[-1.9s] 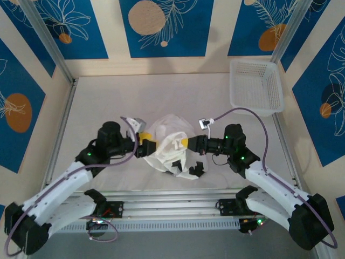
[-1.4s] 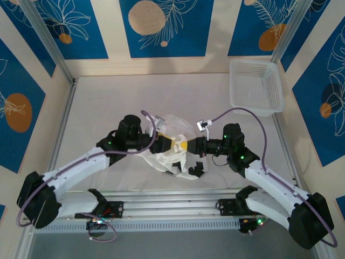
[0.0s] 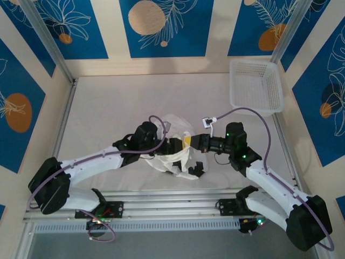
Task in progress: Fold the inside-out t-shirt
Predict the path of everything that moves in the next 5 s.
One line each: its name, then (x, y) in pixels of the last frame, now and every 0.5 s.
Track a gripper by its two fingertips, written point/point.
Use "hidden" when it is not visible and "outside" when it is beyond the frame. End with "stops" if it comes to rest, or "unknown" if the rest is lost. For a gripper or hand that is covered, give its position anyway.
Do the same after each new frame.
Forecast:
robot's left gripper: (176, 147)/(184, 146) (176, 146)/(187, 145) (181, 144)/(181, 144) (173, 131)/(173, 131) (174, 144)/(182, 146) (175, 155)/(175, 155) (174, 146)/(174, 146) (159, 139)/(165, 138) (172, 145)/(177, 148) (178, 140)/(178, 140) (174, 137)/(174, 137)
robot's right gripper: (186, 139)/(186, 139) (186, 138)/(186, 138) (188, 139)/(188, 139) (197, 143)/(201, 143) (187, 147)/(192, 146) (194, 151)/(205, 151) (193, 147)/(194, 147) (190, 142)/(190, 142) (187, 142)/(187, 142) (186, 141)/(186, 141) (193, 137)/(193, 137)

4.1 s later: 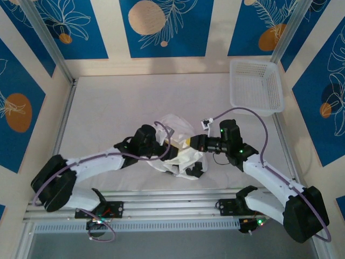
robot's left gripper: (174, 146)/(179, 150) (177, 138)/(177, 138) (174, 138)/(174, 138) (178, 146)/(188, 157) (174, 135)/(181, 139) (184, 139)/(190, 144) (186, 134)/(186, 134) (187, 133)/(187, 133) (186, 133)/(186, 133) (178, 126)/(178, 126) (156, 124)/(164, 126)
robot's right gripper: (187, 141)/(187, 141) (186, 141)/(186, 141) (194, 137)/(194, 137) (195, 139)/(195, 139) (195, 140)/(195, 140) (195, 140)/(195, 140) (197, 139)/(199, 141) (184, 150)/(187, 148) (194, 137)/(204, 135) (178, 140)/(178, 140) (180, 137)/(180, 137)

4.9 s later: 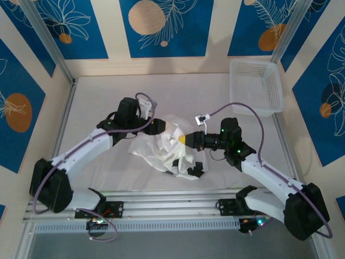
white t-shirt with black print: (170, 147) (171, 148) (171, 148) (171, 148) (171, 148) (171, 148) (170, 148) (168, 150) (166, 152) (164, 151) (162, 153)
robot's left gripper: (158, 123)/(166, 125) (162, 146)/(165, 145) (169, 141)/(173, 139) (170, 137)/(174, 135) (168, 139)/(172, 138) (167, 129)/(167, 129) (168, 135)/(168, 135) (110, 160)/(114, 158) (136, 139)/(147, 137) (163, 146)/(164, 146) (128, 123)/(138, 121)
robot's right gripper: (180, 138)/(180, 138) (182, 135)/(182, 135) (183, 134)/(183, 134) (184, 135)/(184, 135) (184, 135)/(184, 135) (190, 135)/(190, 135) (195, 137)/(199, 136) (185, 141)/(193, 140) (190, 140)/(199, 142) (190, 131)/(190, 131) (179, 135)/(179, 135)

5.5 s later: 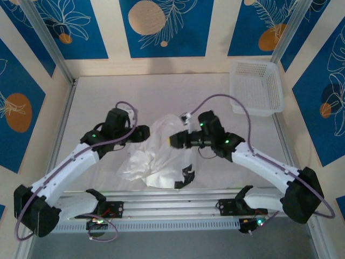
robot's left gripper: (138, 132)/(148, 131) (162, 148)/(173, 152) (172, 143)/(172, 143) (178, 137)/(178, 137) (173, 137)/(173, 137) (159, 131)/(159, 131) (145, 129)/(150, 129) (163, 148)/(171, 149) (172, 134)/(172, 134) (171, 140)/(171, 140) (171, 140)/(171, 140)
robot's right gripper: (167, 141)/(173, 139) (179, 151)/(186, 152) (184, 155)/(184, 155) (183, 143)/(193, 139) (165, 156)/(170, 147) (167, 147)/(167, 146) (177, 134)/(177, 134) (176, 136)/(176, 136) (185, 135)/(186, 136) (184, 142)/(185, 142) (171, 140)/(181, 136)

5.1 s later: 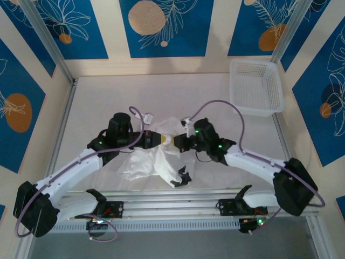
robot's left gripper: (165, 138)/(165, 138) (154, 133)/(159, 134) (158, 140)/(161, 140) (164, 139)/(170, 139) (162, 137)/(162, 137) (162, 128)/(162, 128) (167, 134)/(167, 134) stops
robot's right gripper: (173, 139)/(173, 139) (173, 142)/(173, 142) (175, 142)/(175, 142) (172, 145)/(172, 145) (176, 141)/(177, 141) (182, 146)/(186, 145) (163, 143)/(172, 132) (166, 140)/(174, 127) (167, 141)/(174, 132) (176, 129)/(182, 125) (191, 141)/(194, 140)

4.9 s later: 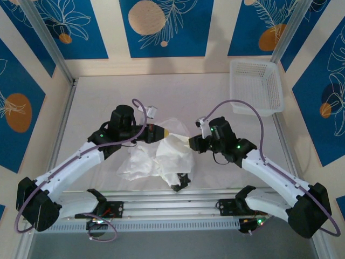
robot's left gripper: (168, 133)/(168, 133) (168, 133)/(168, 133) (168, 133)/(168, 133) (168, 133)/(168, 133) (161, 131)/(161, 131) (177, 141)/(181, 144) (143, 125)/(152, 128) (120, 131)/(131, 131) (128, 143)/(138, 143) (142, 163)/(149, 163) (122, 95)/(122, 95)
robot's right gripper: (190, 140)/(193, 139) (191, 144)/(199, 142) (179, 143)/(189, 139) (195, 143)/(202, 143) (197, 150)/(203, 150) (210, 132)/(219, 132) (172, 160)/(179, 152) (158, 160)/(168, 152) (174, 152)/(174, 152) (189, 137)/(189, 137) (227, 108)/(227, 108)

